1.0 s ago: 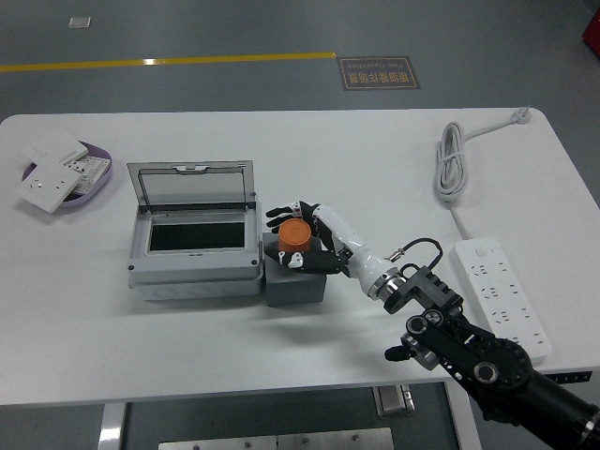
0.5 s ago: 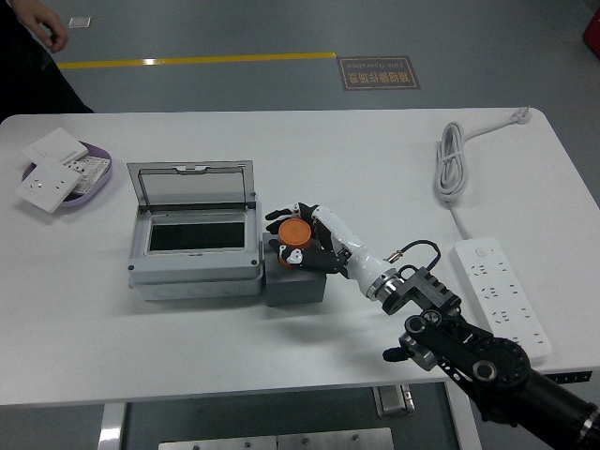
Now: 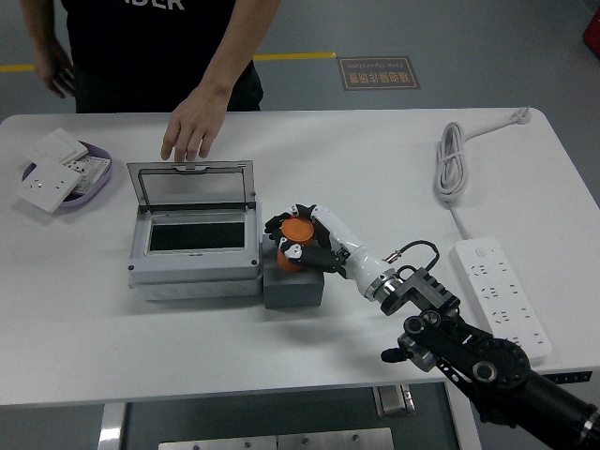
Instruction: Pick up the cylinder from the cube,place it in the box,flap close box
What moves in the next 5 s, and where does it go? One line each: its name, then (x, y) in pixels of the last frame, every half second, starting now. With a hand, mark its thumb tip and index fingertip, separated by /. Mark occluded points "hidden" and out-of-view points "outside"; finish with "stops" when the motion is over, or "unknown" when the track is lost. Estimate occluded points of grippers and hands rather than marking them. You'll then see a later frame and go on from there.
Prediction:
orange cylinder: (294, 244) (251, 226) (205, 218) (219, 209) (230, 218) (231, 220) (219, 226) (193, 237) (177, 245) stops
black and white robot hand: (276, 236)/(265, 226) (229, 228)/(215, 219) (180, 236)/(168, 223) (198, 224)/(187, 216) (206, 232)/(197, 224) (207, 234)/(198, 227) (198, 247)/(183, 222) (167, 243)/(157, 201) (159, 202)/(155, 157) (200, 178)/(200, 140) (212, 190)/(213, 154)
human hand on the left: (73, 75)/(74, 95) (140, 73)/(142, 79) (135, 86)/(136, 97) (131, 88)/(132, 98) (130, 87)/(131, 97) (133, 85)/(134, 94) stops
human hand on the right: (171, 143)/(164, 158) (192, 169)/(188, 192) (185, 169)/(185, 190) (186, 171)/(186, 194) stops

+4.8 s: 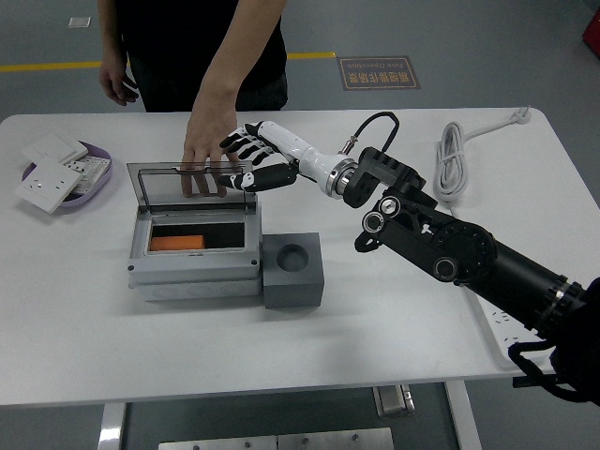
transparent hinged box lid: (193, 185) (192, 194) (190, 203) (189, 211) (191, 219) (193, 233) stops
black and white robot hand: (218, 180)/(220, 145) (203, 205)/(202, 166) (193, 228)/(189, 187) (193, 243)/(187, 202) (199, 241)/(194, 202) (225, 217)/(223, 182) (315, 176)/(317, 146) (413, 158)/(421, 132) (442, 157)/(452, 133) (447, 148)/(460, 123) (455, 139)/(469, 115)
human hand on the left: (136, 87)/(138, 98) (137, 84)/(138, 95) (140, 81)/(141, 91) (133, 78)/(134, 88) (93, 71)/(94, 80) outside outside outside outside outside outside
human hand on the right: (186, 172)/(187, 196) (185, 173)/(187, 195) (184, 174)/(188, 195) (184, 175)/(188, 197) (178, 169)/(184, 192) (84, 136)/(88, 160) outside outside outside outside outside

